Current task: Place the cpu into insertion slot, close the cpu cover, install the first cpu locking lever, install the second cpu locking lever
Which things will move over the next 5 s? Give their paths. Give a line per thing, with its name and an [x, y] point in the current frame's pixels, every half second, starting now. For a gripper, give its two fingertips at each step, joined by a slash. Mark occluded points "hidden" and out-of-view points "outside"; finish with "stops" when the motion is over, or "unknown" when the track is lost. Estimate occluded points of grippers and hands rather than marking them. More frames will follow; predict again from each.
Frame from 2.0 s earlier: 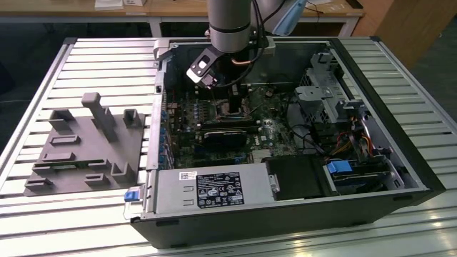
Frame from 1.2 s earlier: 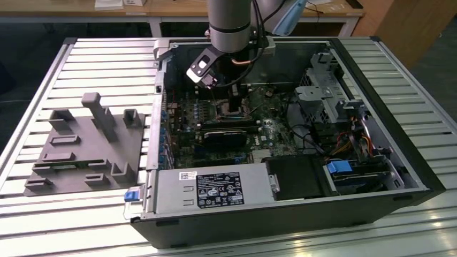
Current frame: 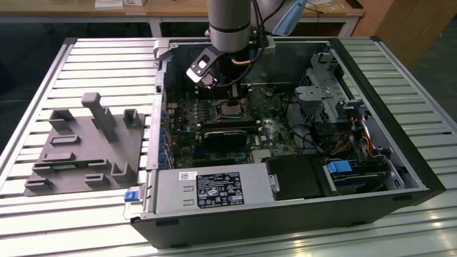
gripper: [234, 105]/[234, 105] [234, 105]/[234, 105] [234, 104]/[234, 104] [234, 101]/[234, 101] [234, 97]/[234, 97] [235, 94]/[235, 94] stops

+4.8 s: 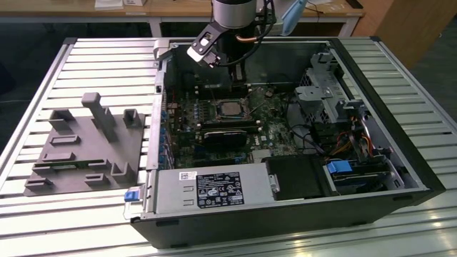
gripper: [237, 91]/[237, 91] [237, 91]/[237, 91] [239, 91]/[239, 91] [243, 91]/[243, 91] [249, 91]/[249, 91] [254, 91]/[254, 90] [260, 90]/[260, 90] [266, 90]/[266, 90] [270, 90]/[270, 90] stops

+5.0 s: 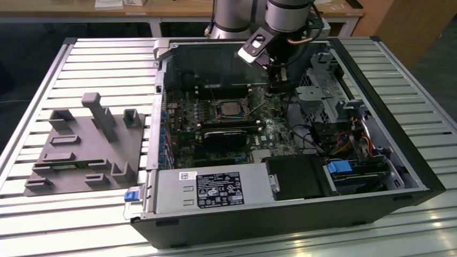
metal cpu locking lever: [256, 108] [256, 108] [256, 108] [256, 108] [255, 107] [255, 106] [254, 106] [252, 105] [250, 105] stops
gripper: [273, 92]/[272, 92] [272, 95]/[272, 94] [272, 96]/[272, 96] [272, 96]/[272, 96] [268, 96]/[268, 96] [263, 96]/[263, 96] [263, 96]/[263, 96] [260, 97]/[260, 96] [256, 97]/[256, 97] [253, 97]/[252, 97] [251, 97]/[251, 97]

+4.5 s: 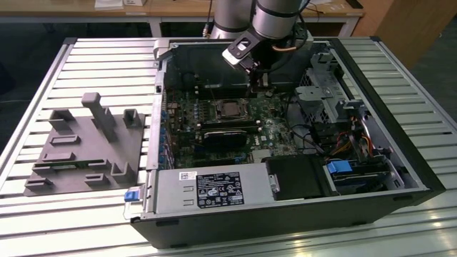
metal cpu locking lever: [248, 104] [247, 104] [246, 104] [244, 104] [243, 105] [241, 106] [240, 107] stops
gripper: [253, 97]/[252, 97] [251, 97]/[251, 97] [248, 98]/[248, 98] [245, 99]/[245, 99] [242, 100]/[242, 99] [239, 101]/[239, 100] [237, 102]/[237, 102] [235, 103]/[235, 103] stops

